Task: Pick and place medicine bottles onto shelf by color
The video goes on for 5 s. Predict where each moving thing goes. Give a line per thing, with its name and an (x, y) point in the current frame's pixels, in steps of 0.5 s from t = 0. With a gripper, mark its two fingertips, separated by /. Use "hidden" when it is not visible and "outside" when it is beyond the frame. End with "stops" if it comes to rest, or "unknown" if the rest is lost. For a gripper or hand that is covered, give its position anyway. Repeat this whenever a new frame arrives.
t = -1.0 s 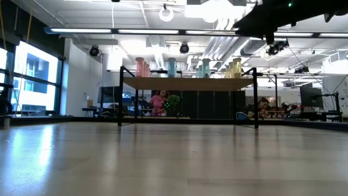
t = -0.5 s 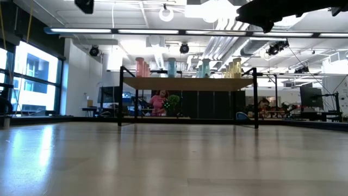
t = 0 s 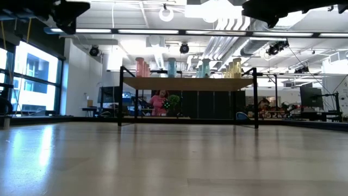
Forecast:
robot's left gripper: (90, 4)/outside (86, 22)/(75, 11) (86, 25)/(75, 13) (88, 37)/(78, 26) (90, 39)/(82, 31) (87, 34)/(76, 26) (92, 42)/(88, 37) (92, 45)/(88, 39) (91, 34)/(88, 26) (91, 40)/(88, 33) (91, 40)/(88, 33)
robot's right gripper: (241, 8)/(240, 14) (253, 19)/(251, 25) (256, 37)/(254, 43) (257, 47)/(255, 52) (257, 40)/(255, 46) (264, 33)/(262, 39) (268, 44)/(265, 50) (267, 49)/(265, 55) (268, 55)/(266, 61) stops

